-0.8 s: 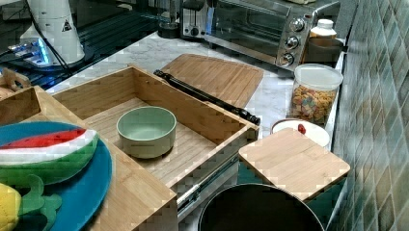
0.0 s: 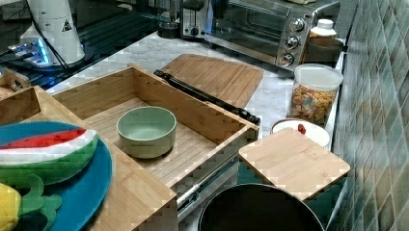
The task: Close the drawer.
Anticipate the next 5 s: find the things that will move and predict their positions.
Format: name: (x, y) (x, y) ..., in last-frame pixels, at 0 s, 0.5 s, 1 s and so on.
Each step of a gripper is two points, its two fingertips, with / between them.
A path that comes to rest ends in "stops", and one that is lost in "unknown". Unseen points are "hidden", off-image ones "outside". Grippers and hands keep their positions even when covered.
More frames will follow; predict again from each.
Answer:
wooden drawer with black handle: (155, 130) (155, 130) (155, 130) (155, 130) (155, 130) (146, 135) (138, 139) (125, 147) (90, 167) (70, 179) (59, 186)
light green bowl: (146, 131) (146, 131) (146, 131) (146, 131) (146, 131) (138, 136) (129, 140) (122, 144) hidden hidden hidden
black robot gripper: outside outside (229, 78)/(233, 80) (227, 85)/(231, 87) (224, 97)/(228, 98) (214, 102)/(218, 104) (203, 107)/(207, 109) (189, 115)/(193, 117) (160, 131)/(165, 133) (142, 140)/(148, 142) (132, 144)/(137, 147)

